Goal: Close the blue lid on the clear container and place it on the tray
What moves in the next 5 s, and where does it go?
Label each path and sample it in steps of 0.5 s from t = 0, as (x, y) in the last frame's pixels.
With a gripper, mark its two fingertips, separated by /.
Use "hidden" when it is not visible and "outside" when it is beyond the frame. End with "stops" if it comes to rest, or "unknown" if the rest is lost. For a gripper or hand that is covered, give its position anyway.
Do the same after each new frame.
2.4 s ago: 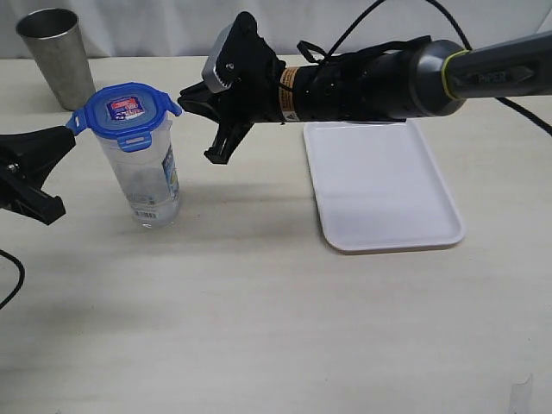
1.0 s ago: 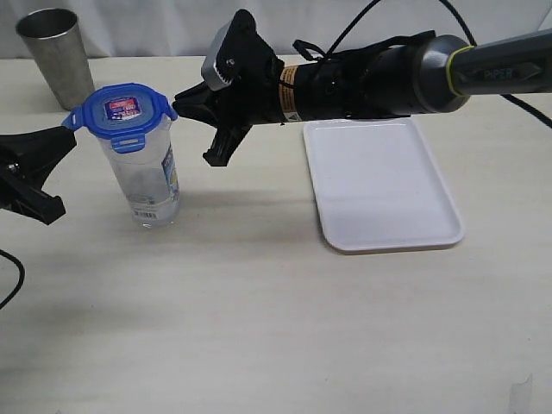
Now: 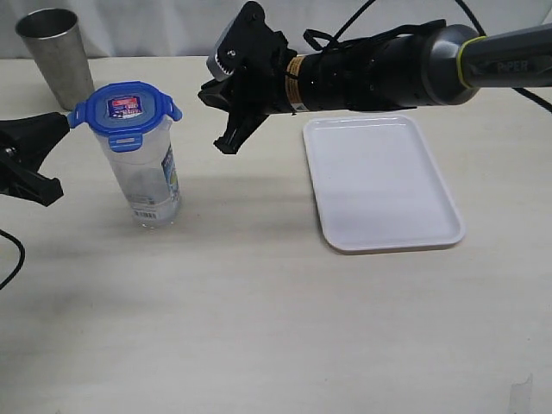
right gripper: (198, 96)/(202, 86) (192, 92)/(195, 83) (185, 89)/(189, 80) (180, 86)/(183, 77) (175, 84)/(178, 74) (173, 87)/(176, 77) (172, 92)/(175, 82) (172, 97)/(174, 87) (172, 101)/(175, 91) (173, 103)/(176, 94) (175, 106)/(178, 97)

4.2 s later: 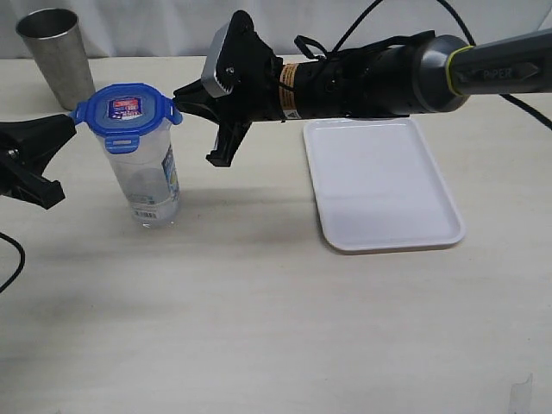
left gripper: (75, 129)/(71, 117) (75, 128)/(70, 117) (74, 128)/(70, 117) (73, 127)/(69, 116) (73, 127)/(69, 115) (73, 127)/(68, 116) (72, 131)/(63, 121) (71, 134)/(57, 126) (100, 164)/(72, 147) (151, 201)/(107, 172) (163, 199)/(121, 168)
right gripper: (172, 102)/(175, 92) (174, 104)/(177, 95) (175, 107)/(178, 98) (176, 110)/(179, 100) (177, 114)/(179, 104) (179, 116)/(179, 105) (195, 107)/(196, 97) (210, 98)/(213, 89) (223, 86)/(227, 76) (228, 75)/(231, 65) (227, 75)/(230, 65)

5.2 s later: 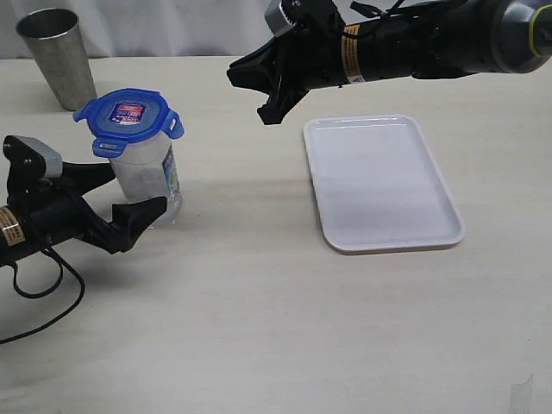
clear plastic container: (141, 168) (141, 168) (141, 168) (141, 167) (143, 165) (149, 168) (155, 175) (160, 181) stops
blue snap lid: (128, 118) (128, 118) (128, 118) (128, 117) (133, 114) (140, 118) (147, 125) (153, 132) stops
left gripper: (166, 202)/(122, 169) (183, 198)/(145, 164) (186, 190)/(150, 158) (190, 183)/(156, 152) (189, 179)/(164, 152) (191, 185)/(172, 159) (197, 194)/(178, 166) (200, 202)/(182, 171) stops
right gripper: (227, 75)/(230, 65) (227, 75)/(230, 65) (227, 75)/(230, 65) (227, 75)/(230, 65) (227, 78)/(231, 67) (255, 85)/(258, 64) (310, 70)/(310, 51) (301, 34)/(298, 22) (172, 64)/(159, 44) (119, 154)/(106, 141) (102, 197)/(89, 188)

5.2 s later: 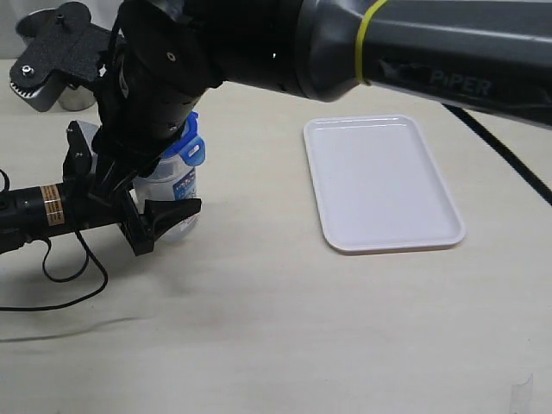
right gripper: (104, 202)/(92, 193) (110, 210)/(97, 203) (115, 212)/(102, 205) (122, 214)/(108, 207) (128, 215)/(115, 208) (140, 210)/(126, 203) (154, 204)/(137, 197) (168, 198)/(149, 190) (196, 149)/(183, 143) (198, 147)/(194, 136) (198, 152)/(195, 140)

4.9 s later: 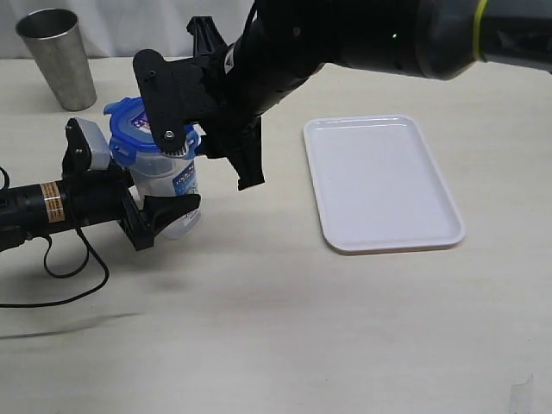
right gripper: (198, 154)/(195, 141) (195, 145)/(193, 134) (184, 156)/(182, 144) (181, 158)/(179, 146) (180, 156)/(179, 144) (179, 155)/(177, 143) (177, 153)/(175, 141) (179, 156)/(176, 144) (183, 163)/(180, 151) (183, 169)/(181, 157) (159, 162)/(159, 150)

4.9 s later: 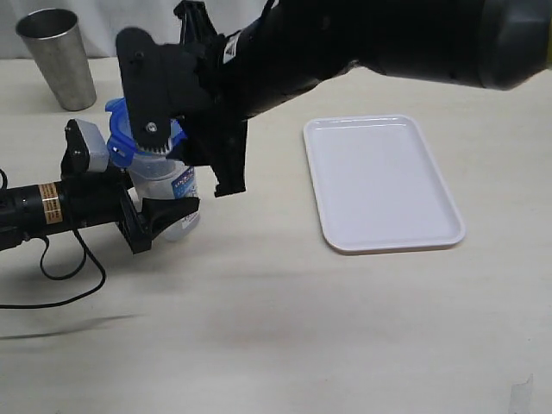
blue snap lid: (149, 129) (150, 129) (151, 128) (152, 128) (152, 128) (153, 127) (154, 127) (154, 128) (155, 130) (156, 132) (163, 143)
right gripper: (170, 157)/(172, 145) (113, 181)/(106, 169) (82, 197)/(69, 186) (88, 202)/(74, 192) (94, 207)/(80, 198) (105, 212)/(92, 203) (123, 215)/(109, 206) (138, 217)/(124, 209) (162, 184)/(154, 174) (178, 164)/(174, 152) (178, 167)/(165, 158)

